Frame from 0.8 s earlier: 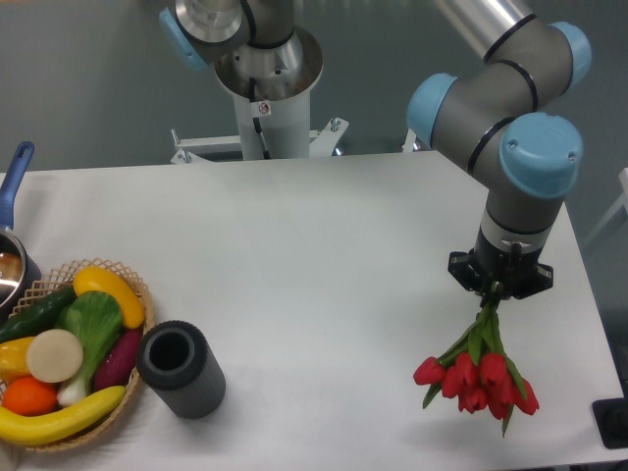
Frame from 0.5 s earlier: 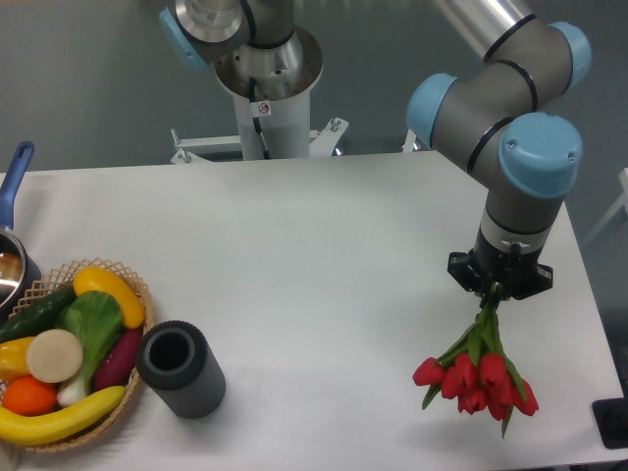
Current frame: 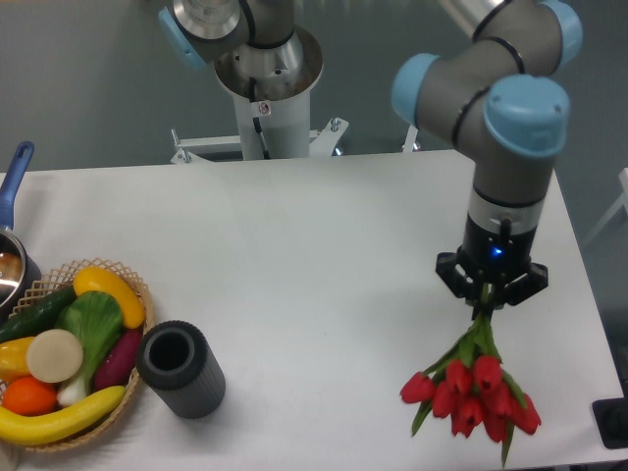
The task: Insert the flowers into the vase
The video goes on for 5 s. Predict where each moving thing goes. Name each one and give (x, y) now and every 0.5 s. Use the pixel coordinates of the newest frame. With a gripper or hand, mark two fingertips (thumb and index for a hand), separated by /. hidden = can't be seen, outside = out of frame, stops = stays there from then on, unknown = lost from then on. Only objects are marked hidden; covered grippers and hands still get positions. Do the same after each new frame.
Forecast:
red tulip bouquet: (473, 386) (357, 408) (192, 397) (115, 365) (66, 346) (51, 344) (48, 341) (66, 337) (94, 335) (129, 343) (129, 343)
dark grey cylindrical vase: (182, 370) (182, 370) (182, 370) (182, 370) (182, 370) (182, 370) (182, 370) (183, 370) (187, 369) (195, 366) (195, 366)
gripper: (486, 308)/(486, 308) (412, 360)/(412, 360) (253, 365)/(253, 365) (162, 336)/(162, 336) (129, 342)/(129, 342) (95, 342)/(95, 342) (99, 343)/(99, 343) (114, 342)/(114, 342) (157, 342)/(155, 338) (173, 356)/(152, 315) (192, 345)/(161, 291)

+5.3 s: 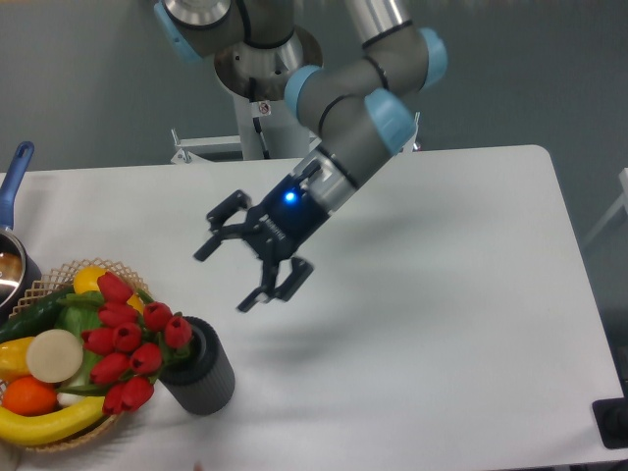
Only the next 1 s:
red tulip bouquet: (129, 343) (132, 336) (136, 204)
dark grey cylindrical vase: (195, 366) (195, 353) (189, 249)
human hand: outside (173, 388)/(235, 362) (173, 286)/(228, 262)
gripper: (230, 311)/(192, 262) (372, 291)/(319, 260) (485, 266)/(424, 248)

